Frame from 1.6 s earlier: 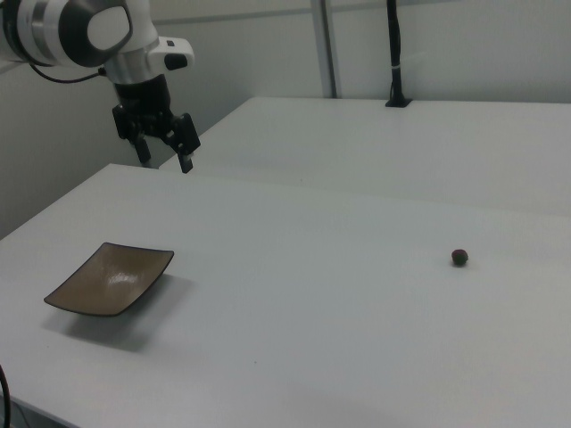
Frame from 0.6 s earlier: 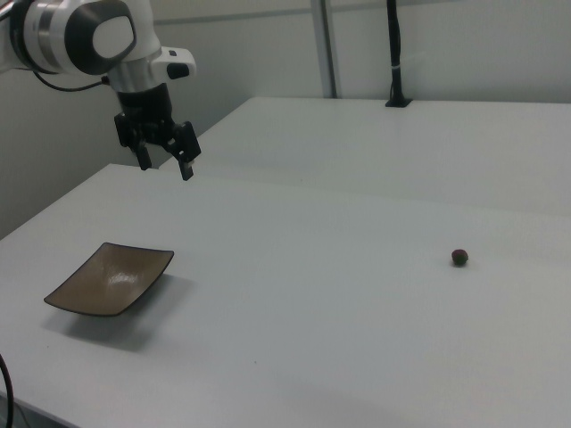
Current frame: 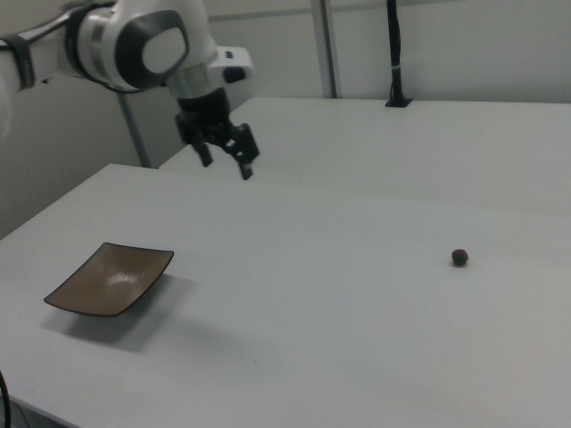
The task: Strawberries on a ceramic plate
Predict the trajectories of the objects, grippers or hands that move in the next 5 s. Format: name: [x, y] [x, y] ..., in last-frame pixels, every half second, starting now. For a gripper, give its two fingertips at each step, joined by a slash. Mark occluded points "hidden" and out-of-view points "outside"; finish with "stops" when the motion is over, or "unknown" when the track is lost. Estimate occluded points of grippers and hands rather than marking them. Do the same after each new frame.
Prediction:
small red and green strawberry: [459, 258] [459, 258] [459, 258] [459, 258] [459, 258] [459, 258] [459, 258] [457, 257] [454, 255] [451, 247] [448, 232]
gripper: [248, 177]/[212, 165] [331, 185]/[296, 171] [413, 207]/[378, 190] [461, 238]/[426, 220] [468, 248]/[433, 231] [469, 257]/[436, 240] [472, 256]/[440, 240] [467, 255]/[449, 247] [464, 254]/[453, 249] [464, 254]/[453, 249] [465, 242]/[453, 238]

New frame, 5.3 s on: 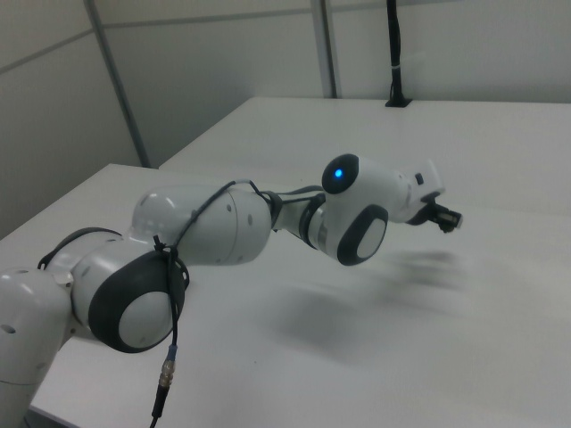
small red and green strawberry: [446, 225] [399, 193] [352, 161] [277, 169] [209, 187] [173, 210] [138, 233] [122, 258] [119, 278] [126, 283] [124, 283]
gripper: [458, 224]/[446, 220] [432, 177]/[419, 174] [370, 157]/[358, 154] [288, 162]/[274, 159] [217, 191]/[203, 188] [174, 210]/[160, 208] [145, 233]/[133, 230] [132, 264]/[121, 262] [128, 279]/[118, 277] [135, 274]/[112, 268] [141, 238]/[111, 231]

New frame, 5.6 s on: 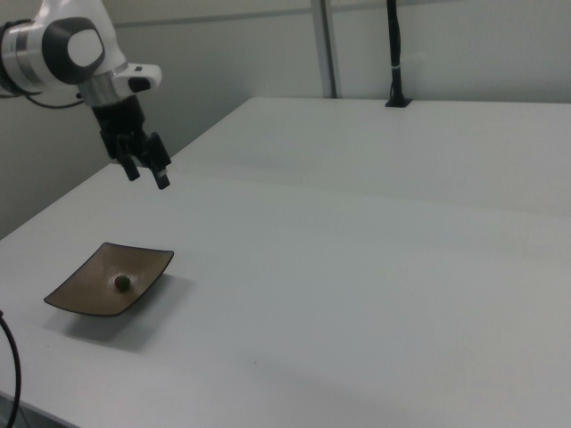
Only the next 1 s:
gripper: [164, 188]/[136, 181] [199, 180]/[163, 171] [203, 179]/[163, 173]

